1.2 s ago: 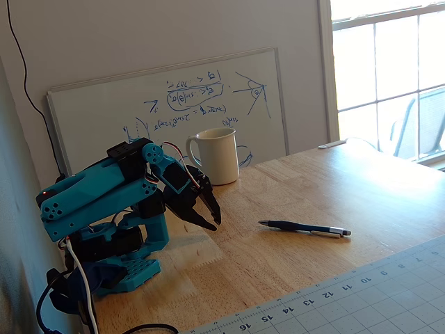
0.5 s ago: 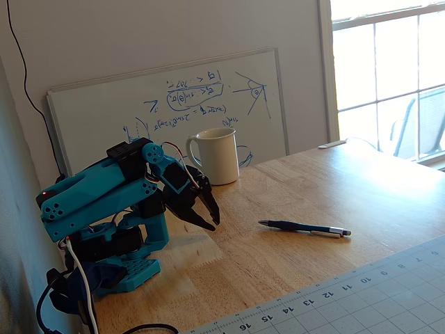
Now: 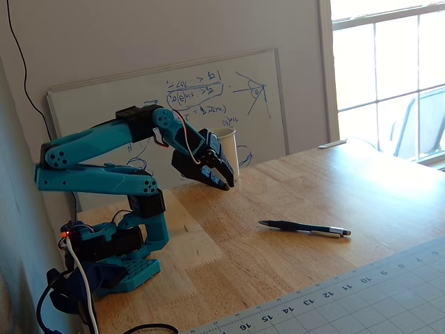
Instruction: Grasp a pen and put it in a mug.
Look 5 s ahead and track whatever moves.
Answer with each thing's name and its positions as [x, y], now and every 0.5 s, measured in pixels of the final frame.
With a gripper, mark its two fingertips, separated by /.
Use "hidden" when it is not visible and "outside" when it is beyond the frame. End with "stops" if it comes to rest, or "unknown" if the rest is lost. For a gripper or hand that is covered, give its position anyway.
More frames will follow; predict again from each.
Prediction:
blue and black pen: [305, 228] [305, 228] [305, 228] [305, 228] [305, 228] [305, 228] [305, 228] [304, 216] [306, 183] [289, 129] [240, 85]
black robot gripper: [228, 189]/[233, 186] [274, 171]/[282, 170] [301, 189]/[310, 178] [305, 206]/[311, 193] [309, 223]/[312, 207] [312, 239]/[314, 221] [313, 241]/[314, 222] [314, 225]/[314, 213] [317, 185]/[316, 177] [299, 126]/[296, 121] [247, 79]/[242, 76]

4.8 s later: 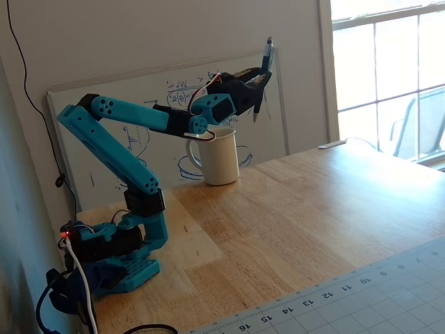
blue and black pen: [263, 79] [207, 93] [210, 101] [210, 93] [213, 116] hidden hidden hidden hidden hidden [218, 154]
black robot gripper: [270, 74]/[265, 70] [213, 87]/[207, 85] [216, 94]/[208, 93] [216, 86]/[208, 85] [220, 108]/[211, 106] [218, 120]/[203, 117] [254, 115]/[245, 106] [246, 165]/[249, 153] [236, 194]/[240, 184] [226, 218]/[229, 212] [220, 232]/[222, 228]

